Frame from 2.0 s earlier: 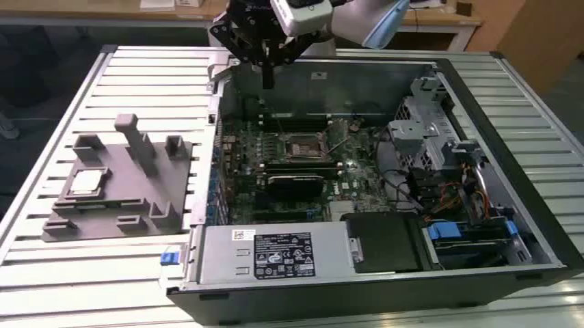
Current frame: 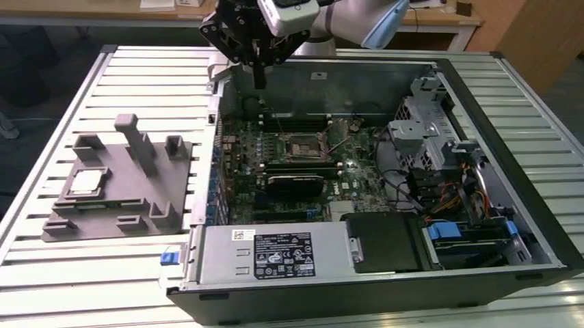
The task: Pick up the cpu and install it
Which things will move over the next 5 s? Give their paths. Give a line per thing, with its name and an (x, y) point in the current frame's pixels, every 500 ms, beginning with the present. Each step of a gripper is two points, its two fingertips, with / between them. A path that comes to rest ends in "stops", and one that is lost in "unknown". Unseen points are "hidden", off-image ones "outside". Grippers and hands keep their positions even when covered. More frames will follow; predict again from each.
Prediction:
gripper: (261, 104)/(261, 104) (256, 104)/(256, 104) (251, 104)/(251, 104) (246, 104)/(246, 104) (241, 105)/(241, 105) (237, 105)/(236, 105) (233, 105)/(233, 105) (229, 105)/(229, 105) (226, 105)/(226, 105) (223, 105)/(222, 105) (219, 106)/(219, 106)

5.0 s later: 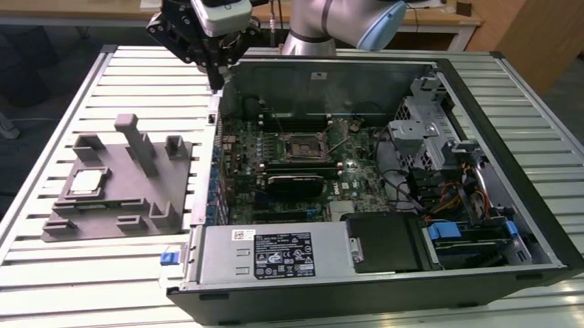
gripper: (219, 106)/(219, 106) (216, 106)/(216, 106) (213, 106)/(213, 106) (210, 106)/(210, 106) (208, 106)/(207, 106) (205, 106)/(205, 106) (202, 107)/(202, 107) (200, 107)/(200, 107) (198, 107)/(197, 107) (195, 107)/(195, 107) (191, 107)/(191, 107)

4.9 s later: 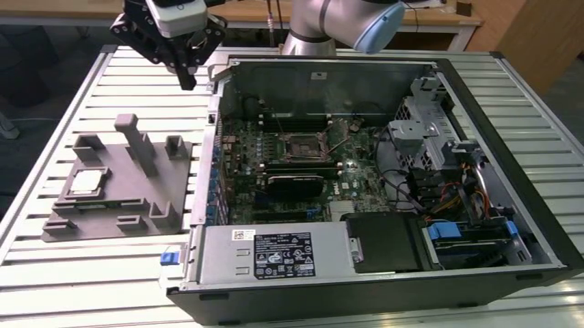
gripper: (192, 107)/(191, 107) (186, 107)/(186, 107) (176, 108)/(175, 108) (164, 108)/(164, 108) (152, 110)/(152, 110) (140, 113)/(139, 113) (126, 115)/(125, 115) (108, 116)/(108, 116) (91, 117)/(91, 117) (76, 118)/(75, 118) (60, 120)/(60, 120)

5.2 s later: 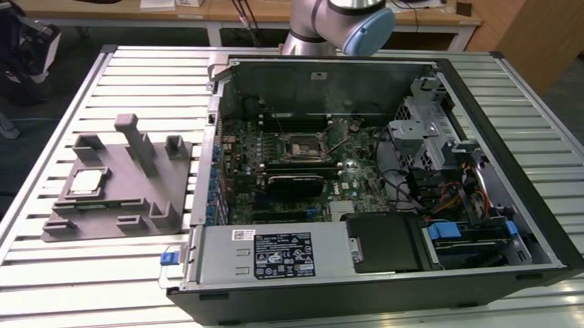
gripper: (54, 120)/(54, 120) (39, 121)/(39, 121) (26, 122)/(26, 122) (20, 122)/(19, 122) (20, 122)/(19, 122) (20, 123)/(20, 123) (21, 125)/(21, 125) (23, 128)/(22, 128) (31, 130)/(17, 130) (42, 132)/(10, 133) (51, 135)/(10, 137)

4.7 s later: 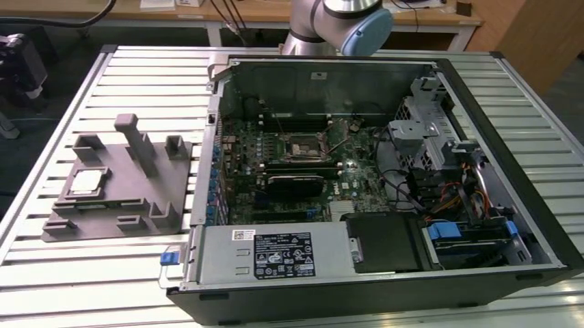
gripper: (46, 134)/(10, 135) (52, 137)/(11, 139) (56, 141)/(15, 143) (58, 144)/(19, 146) (61, 146)/(21, 149) (67, 150)/(28, 152) (72, 153)/(34, 156) (74, 155)/(36, 157) (76, 157)/(39, 160) (82, 160)/(45, 163) (86, 164)/(49, 167)

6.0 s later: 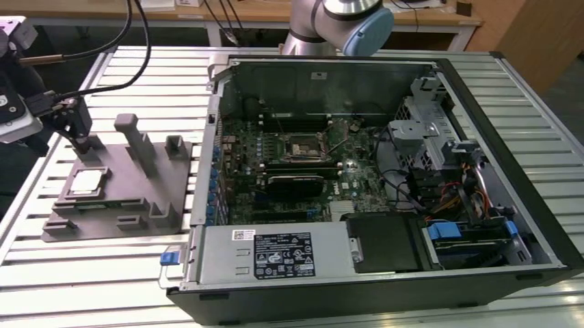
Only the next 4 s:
gripper: (90, 169)/(54, 172) (91, 171)/(56, 174) (94, 173)/(58, 176) (96, 176)/(61, 179) (98, 179)/(64, 182) (100, 181)/(66, 184) (101, 183)/(68, 185) (103, 185)/(70, 187) (105, 187)/(72, 189)

